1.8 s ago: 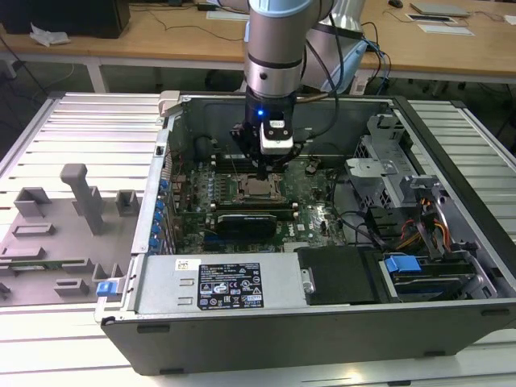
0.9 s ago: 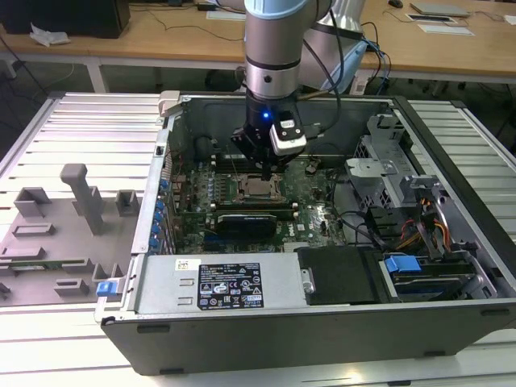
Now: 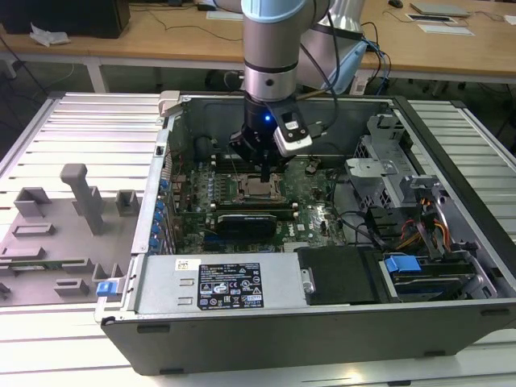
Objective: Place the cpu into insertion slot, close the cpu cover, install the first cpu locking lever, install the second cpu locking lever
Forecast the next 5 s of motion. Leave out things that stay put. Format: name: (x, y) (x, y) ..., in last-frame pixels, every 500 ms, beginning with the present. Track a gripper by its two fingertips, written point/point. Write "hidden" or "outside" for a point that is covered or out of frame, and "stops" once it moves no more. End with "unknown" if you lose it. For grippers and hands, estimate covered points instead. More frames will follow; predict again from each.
gripper: (266, 180)/(265, 180) (264, 181)/(264, 181) (258, 183)/(257, 183) (253, 184)/(252, 184) (248, 185)/(248, 185) stops

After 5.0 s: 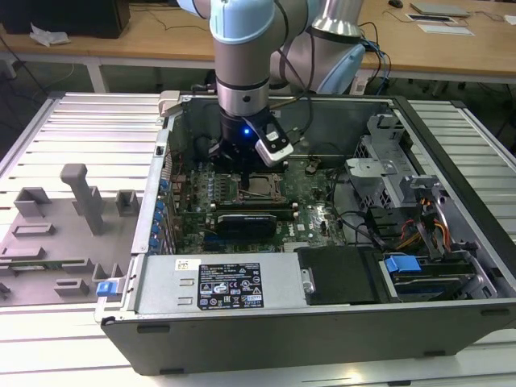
gripper: (246, 185)/(245, 185) (246, 186)/(245, 186) (246, 186)/(246, 186) (247, 183)/(246, 183) (251, 183)/(251, 183) (258, 182)/(258, 183) (259, 176)/(259, 176) stops

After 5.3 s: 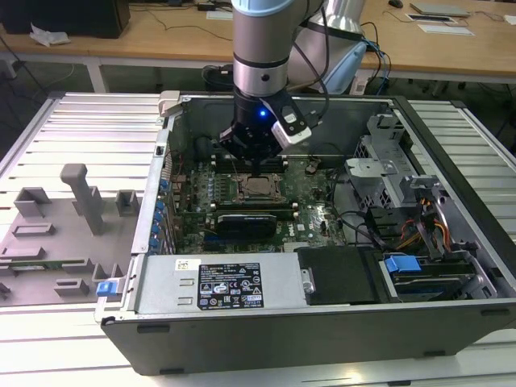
gripper: (257, 174)/(256, 174) (253, 174)/(252, 174) (252, 171)/(251, 171) (252, 168)/(252, 168) (247, 167)/(247, 167) (239, 167)/(239, 167) (232, 167)/(232, 167) (225, 164)/(225, 164) (223, 159)/(223, 159) stops

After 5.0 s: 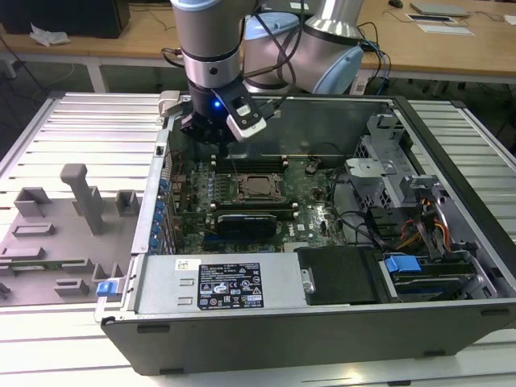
metal cpu locking lever: (233, 162) (237, 162) (240, 163) (246, 164) (255, 168) stops
gripper: (224, 155)/(223, 155) (228, 155)/(228, 155) (235, 156)/(235, 156) (244, 157)/(244, 157) (256, 158)/(256, 158) (260, 158)/(260, 158) (265, 158)/(265, 158) (269, 159)/(268, 159) (270, 161)/(270, 161) stops

